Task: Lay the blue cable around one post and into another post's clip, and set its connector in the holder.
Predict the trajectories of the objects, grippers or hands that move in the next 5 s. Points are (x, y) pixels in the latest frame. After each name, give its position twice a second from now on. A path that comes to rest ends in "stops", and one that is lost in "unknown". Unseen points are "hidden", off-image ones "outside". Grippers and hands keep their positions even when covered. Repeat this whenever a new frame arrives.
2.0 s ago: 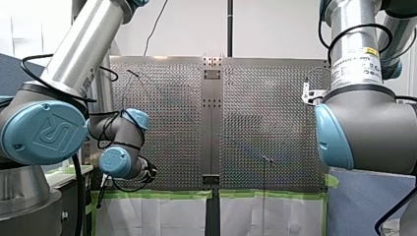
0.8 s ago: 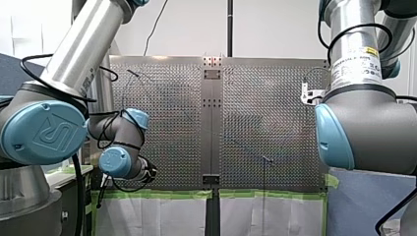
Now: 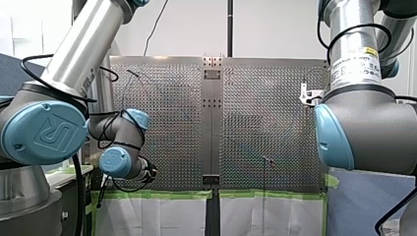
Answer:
robot's left gripper: (153, 175) (153, 174) (162, 166) (166, 162) stops

